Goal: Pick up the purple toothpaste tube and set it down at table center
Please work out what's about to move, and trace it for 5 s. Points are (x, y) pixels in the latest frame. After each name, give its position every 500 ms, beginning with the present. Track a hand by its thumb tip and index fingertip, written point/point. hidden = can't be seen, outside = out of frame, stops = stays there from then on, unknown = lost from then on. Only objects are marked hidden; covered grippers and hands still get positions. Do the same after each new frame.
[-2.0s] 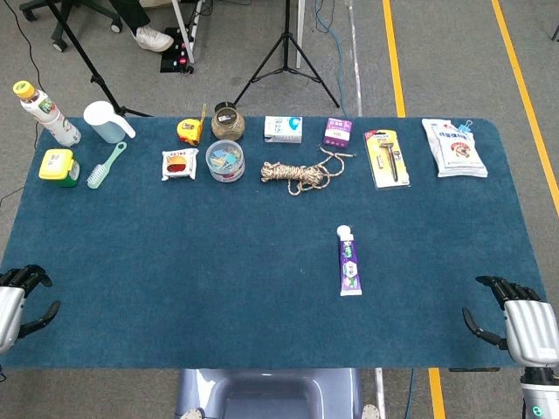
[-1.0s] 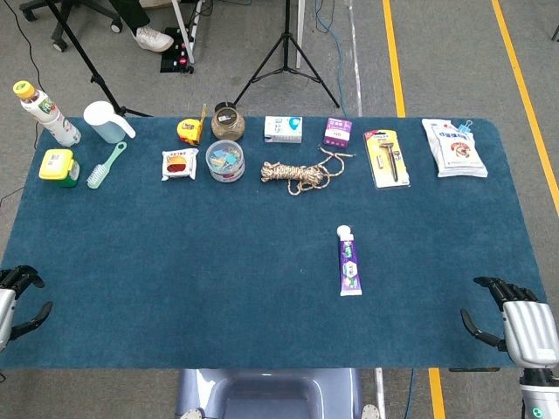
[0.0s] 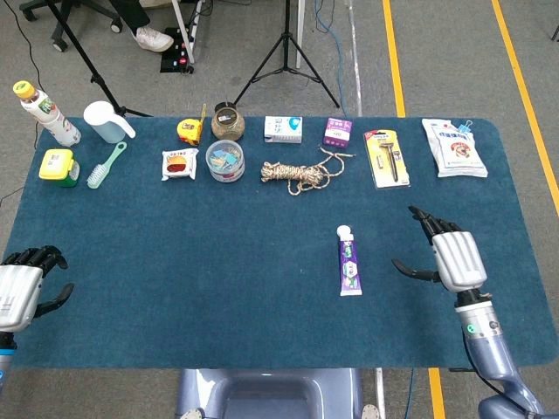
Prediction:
purple toothpaste tube: (348, 262) (348, 262) (348, 262) (348, 262) (348, 262) (359, 261) (379, 249) (383, 247) (383, 247) (381, 248) (376, 257)
left robot hand: (72, 285)/(66, 267) (64, 274)/(58, 257) (64, 270)/(58, 253) (59, 276)/(52, 258) (54, 279)/(47, 262) (59, 278)/(52, 261) (64, 278)/(58, 260) (65, 278)/(59, 260) (62, 278)/(56, 262) stops
right robot hand: (393, 260)/(409, 207) (367, 254)/(369, 198) (349, 254)/(336, 202) (328, 251)/(309, 202) (335, 257)/(309, 215) (354, 267)/(329, 222) (381, 256)/(364, 215) (387, 262)/(374, 215) (386, 263)/(378, 228) (382, 261)/(379, 235) (376, 270)/(374, 245)

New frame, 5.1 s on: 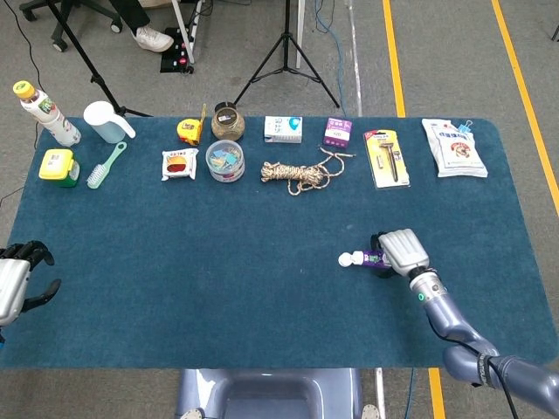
purple toothpaste tube: (375, 259) (375, 259) (374, 259) (371, 257) (368, 256) (369, 257) (364, 256) (346, 270) (324, 285) (308, 293) (299, 297)
left robot hand: (59, 280)/(52, 264) (59, 279)/(52, 264) (57, 279)/(50, 264) (56, 280)/(48, 264) (52, 280)/(45, 264) (49, 281)/(41, 265) (64, 277)/(58, 261) (107, 272)/(107, 251) (169, 272)/(184, 232) (215, 271)/(235, 225) (245, 267)/(265, 220)
right robot hand: (375, 272)/(373, 247) (380, 271)/(378, 246) (376, 270)/(374, 247) (370, 267)/(370, 247) (366, 265)/(366, 247) (363, 262)/(365, 245) (353, 260)/(361, 246) (336, 275)/(344, 260) (316, 293)/(322, 276) (301, 300)/(306, 284) (291, 305)/(296, 288)

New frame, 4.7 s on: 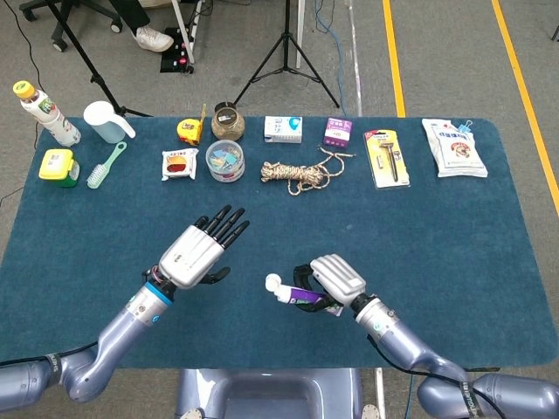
purple toothpaste tube: (302, 297) (296, 297) (297, 296) (297, 295) (302, 294) (307, 291) (311, 289) (313, 284) (311, 285) (302, 287) (295, 289)
left robot hand: (229, 269)/(249, 223) (256, 266)/(276, 219) (264, 269)/(285, 218) (271, 271)/(293, 216) (273, 280)/(301, 224) (280, 285)/(303, 228) (285, 285)/(307, 232) (281, 285)/(300, 227) (278, 282)/(285, 227) (281, 279)/(288, 231) (292, 275)/(300, 233)
right robot hand: (295, 304)/(300, 287) (287, 306)/(293, 289) (288, 305)/(294, 288) (290, 304)/(295, 285) (297, 302)/(301, 285) (300, 299)/(304, 283) (303, 296)/(307, 280) (305, 291)/(310, 275) (300, 291)/(307, 274) (290, 293)/(297, 275) (280, 294)/(289, 274)

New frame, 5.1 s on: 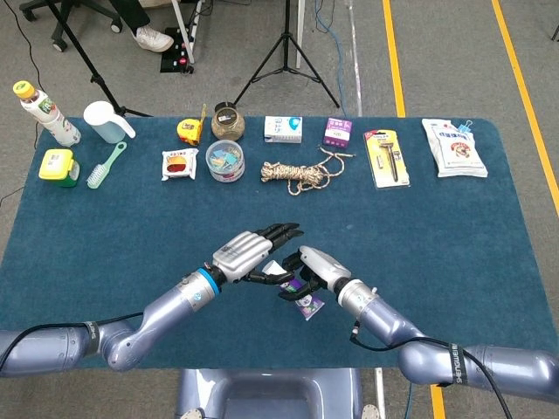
purple toothpaste tube: (293, 289) (289, 290) (286, 296) (285, 298) (284, 297) (280, 297) (278, 305) (279, 309) (277, 312) (281, 304) (297, 294)
left robot hand: (294, 274)/(303, 233) (299, 269)/(310, 230) (300, 267)/(312, 230) (301, 268)/(313, 230) (301, 267)/(314, 230) (301, 264)/(314, 230) (300, 265)/(312, 232) (300, 268)/(313, 237) (304, 267)/(316, 241) (297, 261)/(309, 231) (275, 248)/(286, 209)
right robot hand: (279, 294)/(287, 273) (273, 296)/(282, 273) (269, 301)/(279, 277) (267, 301)/(278, 277) (265, 299)/(277, 276) (261, 297)/(274, 276) (259, 303)/(273, 281) (259, 306)/(273, 285) (257, 307)/(273, 286) (262, 301)/(280, 280) (279, 294)/(291, 271)

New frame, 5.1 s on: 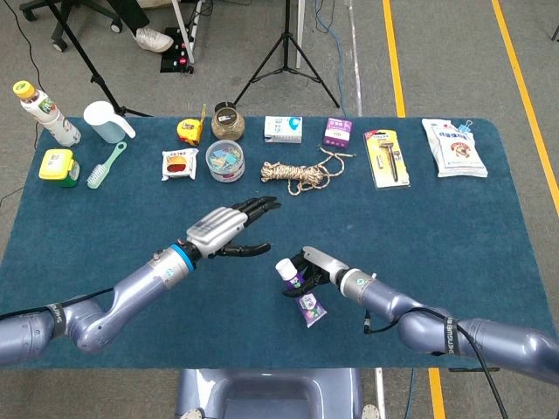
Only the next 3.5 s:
purple toothpaste tube: (300, 292) (324, 271) (286, 269) stops
left robot hand: (270, 245)/(281, 204) (228, 240)/(236, 192) (197, 246)/(200, 194) (163, 254)/(153, 199) (111, 266)/(90, 223) (87, 284)/(63, 241) (93, 303)/(72, 257) (97, 314)/(79, 266)
right robot hand: (283, 292)/(293, 269) (305, 264)/(314, 245) (312, 249)/(316, 223) (350, 227)/(355, 212) (418, 233)/(424, 220) (459, 253)/(465, 242) (462, 267)/(467, 257) (465, 277)/(470, 266)

